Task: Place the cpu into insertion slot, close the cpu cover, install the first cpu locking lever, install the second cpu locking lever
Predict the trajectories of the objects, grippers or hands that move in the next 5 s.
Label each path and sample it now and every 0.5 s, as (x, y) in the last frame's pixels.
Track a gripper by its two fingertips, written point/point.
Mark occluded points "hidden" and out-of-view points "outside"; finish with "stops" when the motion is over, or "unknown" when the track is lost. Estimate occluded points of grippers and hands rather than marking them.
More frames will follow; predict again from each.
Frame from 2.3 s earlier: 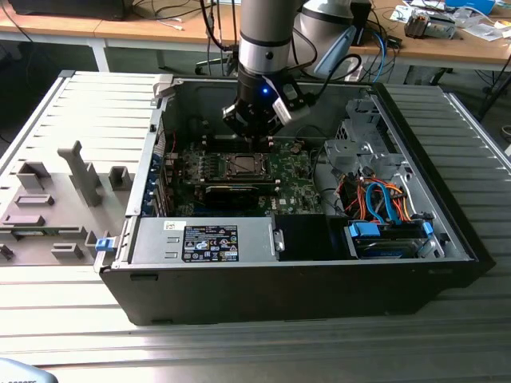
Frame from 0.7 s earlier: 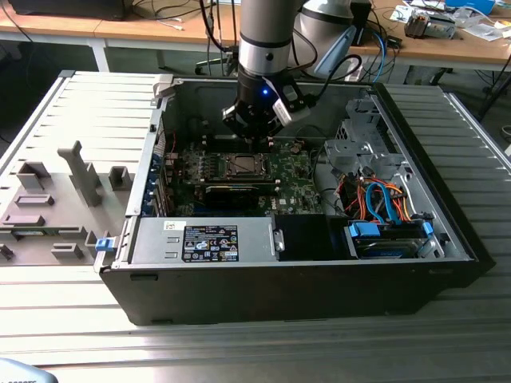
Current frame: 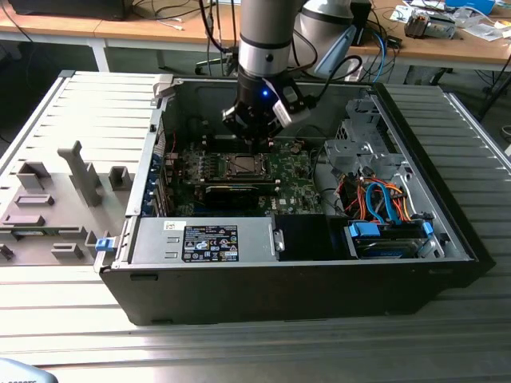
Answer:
gripper: (255, 155)/(254, 155) (255, 156)/(254, 156) (254, 153)/(254, 153) (254, 147)/(253, 147) (253, 143)/(253, 143) (254, 147)/(253, 147) (254, 149)/(253, 149) stops

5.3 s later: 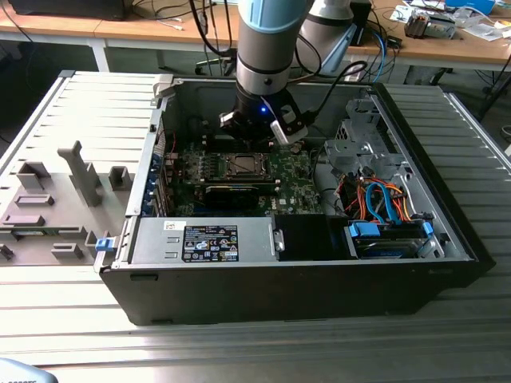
gripper: (253, 151)/(252, 151) (251, 152)/(251, 152) (249, 152)/(249, 152) (247, 153)/(247, 153) (245, 153)/(245, 153) (243, 154)/(243, 154) (242, 154)/(241, 154) (244, 155)/(244, 155) (245, 157)/(245, 158) (245, 161)/(245, 161) (245, 163)/(245, 163)

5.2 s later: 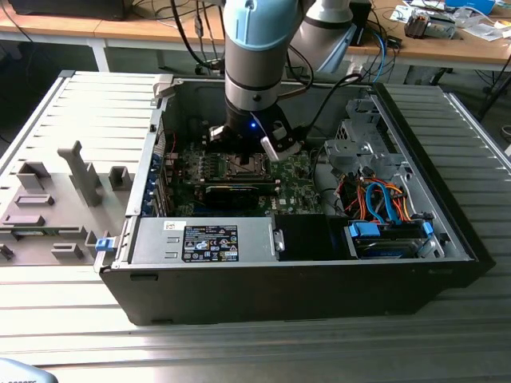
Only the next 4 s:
gripper: (245, 164)/(245, 164) (245, 165)/(245, 165) (245, 166)/(245, 166) (242, 168)/(242, 168) (239, 169)/(238, 169) (234, 170)/(234, 170) (231, 171)/(231, 171) stops

